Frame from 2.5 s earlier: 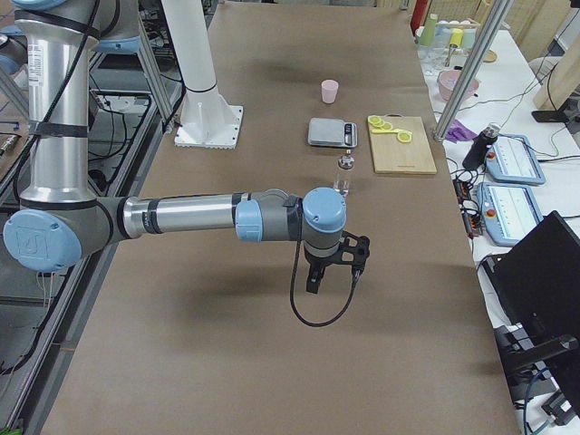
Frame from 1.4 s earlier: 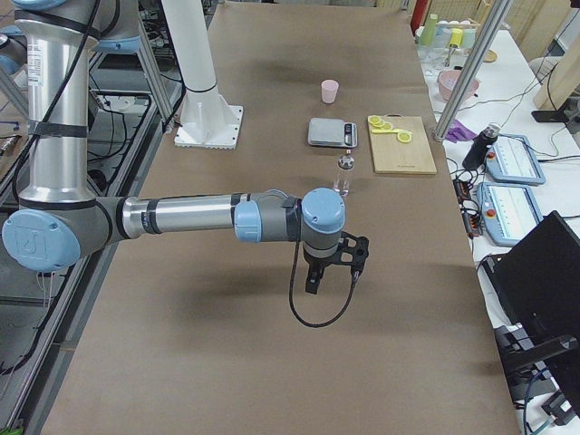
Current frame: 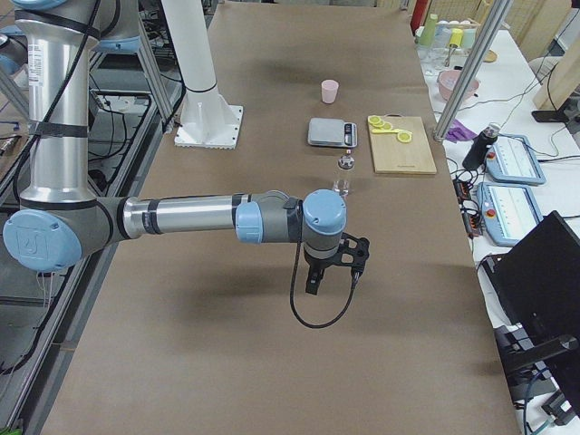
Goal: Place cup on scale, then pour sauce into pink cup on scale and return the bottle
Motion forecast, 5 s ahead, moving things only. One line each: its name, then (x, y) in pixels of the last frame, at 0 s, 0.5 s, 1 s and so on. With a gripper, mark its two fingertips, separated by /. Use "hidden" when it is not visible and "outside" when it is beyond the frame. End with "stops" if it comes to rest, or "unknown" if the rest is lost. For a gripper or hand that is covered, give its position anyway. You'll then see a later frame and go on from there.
robot's left gripper: outside/(326, 2) outside/(330, 2) outside/(330, 2) outside/(335, 2) (341, 7)/(343, 14) (334, 40)/(339, 49) (324, 64)/(329, 73) (324, 72)/(329, 82) (323, 78)/(327, 88) (324, 85)/(327, 92) (324, 85)/(326, 90)
robot's right gripper: (323, 257)/(315, 287) (323, 256)/(315, 287) (323, 257)/(315, 287) (324, 250)/(318, 280) (324, 247)/(319, 277) (323, 247)/(318, 276) stops

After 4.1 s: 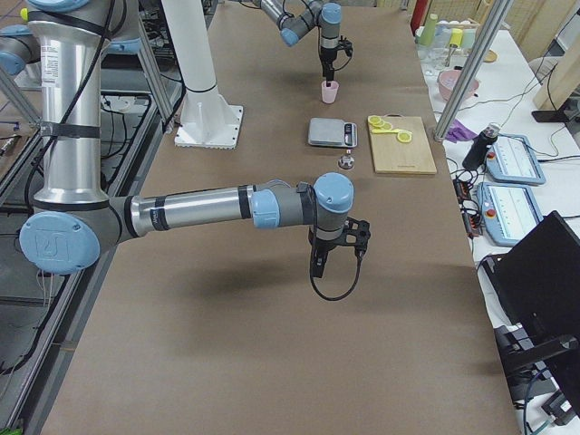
pink cup: (330, 92) (330, 92) (330, 91) (329, 91) (331, 94) (334, 99) (337, 105) (335, 110) (332, 115) stops
robot's left gripper: (323, 79)/(327, 89) (324, 86)/(326, 92) (324, 85)/(326, 90) (325, 86)/(326, 88) (329, 77)/(330, 77) (334, 76)/(334, 77) (333, 96)/(333, 96) (327, 110)/(327, 110) (325, 112)/(325, 112) (324, 112)/(325, 113) (320, 101)/(330, 110)

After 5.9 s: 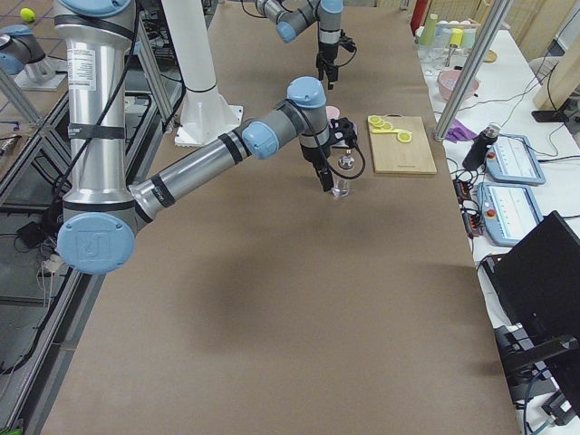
robot's right gripper: (317, 168)/(327, 190) (315, 151)/(321, 171) (314, 148)/(321, 167) (323, 158)/(330, 176) (326, 168)/(333, 186) (328, 168)/(335, 186) (329, 171)/(336, 187) (333, 173)/(341, 189) (338, 174)/(345, 189) stops

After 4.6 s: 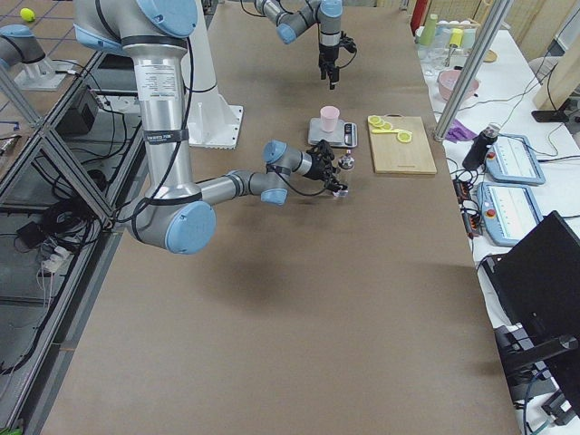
clear glass sauce bottle with metal spout: (343, 176) (344, 176) (345, 176) (354, 163) (362, 151) (363, 138) (359, 125) (355, 116) (349, 126) stops
robot's left gripper: (322, 83)/(330, 92) (323, 83)/(331, 92) (323, 83)/(331, 92) (323, 82)/(331, 91) (325, 76)/(331, 85) (327, 68)/(332, 77) (327, 68)/(332, 77) (327, 68)/(331, 78) (327, 68)/(331, 78) (327, 68)/(331, 78) (328, 62)/(330, 73)
robot's right gripper: (339, 173)/(346, 188) (340, 173)/(347, 188) (343, 175)/(349, 187) (352, 168)/(359, 179) (362, 158)/(370, 167) (361, 135)/(368, 137) (355, 124)/(362, 124) (354, 126)/(361, 121) (348, 136)/(354, 127) stops

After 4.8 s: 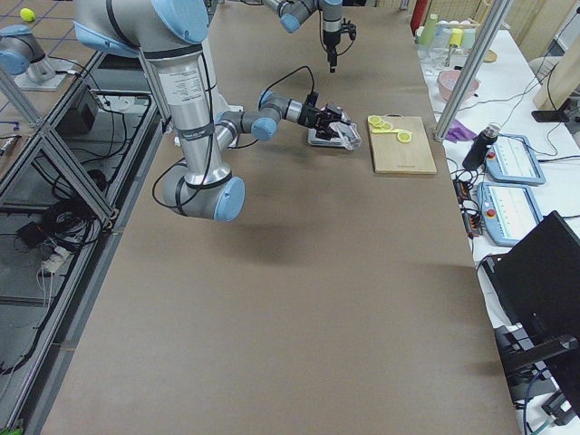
clear glass sauce bottle with metal spout: (345, 130) (347, 128) (348, 127) (349, 126) (348, 126) (348, 126) (348, 130) (348, 136) (349, 143) (361, 173) (359, 188)
robot's right gripper: (345, 138)/(351, 126) (346, 134)/(352, 120) (349, 134)/(353, 119) (349, 133)/(354, 118) (350, 132)/(354, 116) (348, 131)/(353, 118) (344, 128)/(350, 122) (344, 127)/(350, 127) (349, 146)/(355, 152) (360, 171)/(365, 183) (357, 200)/(360, 214)

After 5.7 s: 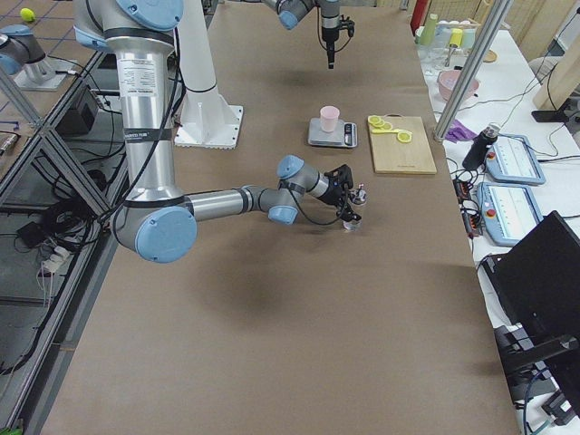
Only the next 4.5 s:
robot's left gripper: (329, 61)/(329, 71) (329, 61)/(329, 71) (329, 58)/(330, 69) (328, 54)/(329, 64) (331, 51)/(332, 62) (341, 37)/(344, 47) (350, 17)/(352, 26) outside/(342, 6) outside outside
robot's right gripper: (357, 202)/(360, 219) (348, 201)/(350, 222) (328, 186)/(331, 208) (346, 184)/(348, 211) (375, 218)/(377, 249) (377, 254)/(386, 285) (378, 268)/(387, 299) (359, 262)/(361, 294) (335, 273)/(333, 304) (330, 271)/(328, 302)

